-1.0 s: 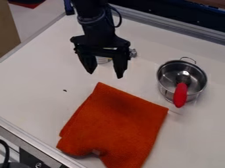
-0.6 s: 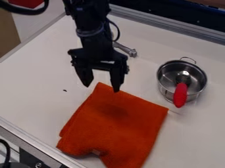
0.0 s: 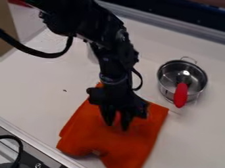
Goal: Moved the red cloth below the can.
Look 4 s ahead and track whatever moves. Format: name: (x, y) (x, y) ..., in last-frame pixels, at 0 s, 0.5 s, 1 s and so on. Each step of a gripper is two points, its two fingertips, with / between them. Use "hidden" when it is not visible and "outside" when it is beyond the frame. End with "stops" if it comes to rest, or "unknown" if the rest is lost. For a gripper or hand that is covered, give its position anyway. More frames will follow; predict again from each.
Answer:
red-orange cloth: (114, 127) (114, 127) (105, 120) (85, 109) (72, 106) stops
black robot gripper: (109, 125)/(125, 130) (118, 133)/(124, 135) (109, 124)/(114, 126) (87, 109)/(91, 111) (69, 103)/(73, 103) (69, 97)/(75, 98) (73, 76)/(85, 77) (76, 73)/(104, 75) (94, 74)/(123, 80)

